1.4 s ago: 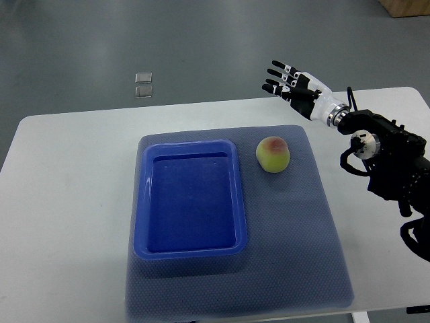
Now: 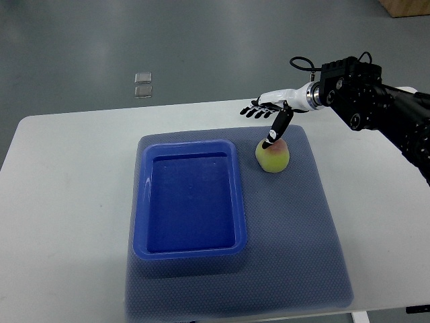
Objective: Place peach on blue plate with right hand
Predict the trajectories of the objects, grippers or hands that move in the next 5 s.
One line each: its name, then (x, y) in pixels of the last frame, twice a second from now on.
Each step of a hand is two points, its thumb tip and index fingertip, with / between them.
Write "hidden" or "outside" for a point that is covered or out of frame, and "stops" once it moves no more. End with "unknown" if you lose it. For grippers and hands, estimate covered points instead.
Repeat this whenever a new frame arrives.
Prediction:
yellow-red peach: (273, 154) (273, 154) (272, 154) (271, 155) (273, 154) (233, 130) (222, 140) (201, 154) (203, 178) (217, 175) (218, 179)
black and white robot hand: (264, 147)/(241, 113) (266, 165)/(237, 134) (272, 171)/(241, 141) (276, 175)/(245, 147) (275, 173)/(253, 155) (236, 151)/(213, 131) (226, 160)/(202, 142) (206, 175)/(180, 155) (210, 192)/(171, 161) (201, 177)/(165, 140) (198, 141)/(176, 104)

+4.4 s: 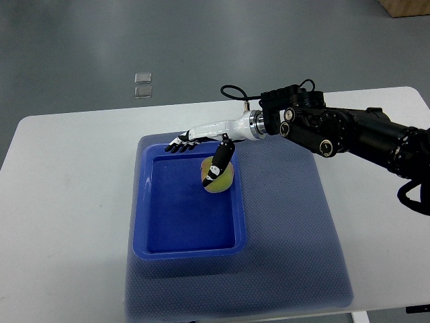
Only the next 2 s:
black and white robot hand: (204, 184)/(165, 150) (188, 147)/(164, 102) (239, 118)/(225, 115) (255, 117)/(243, 121) (272, 117)/(261, 127)

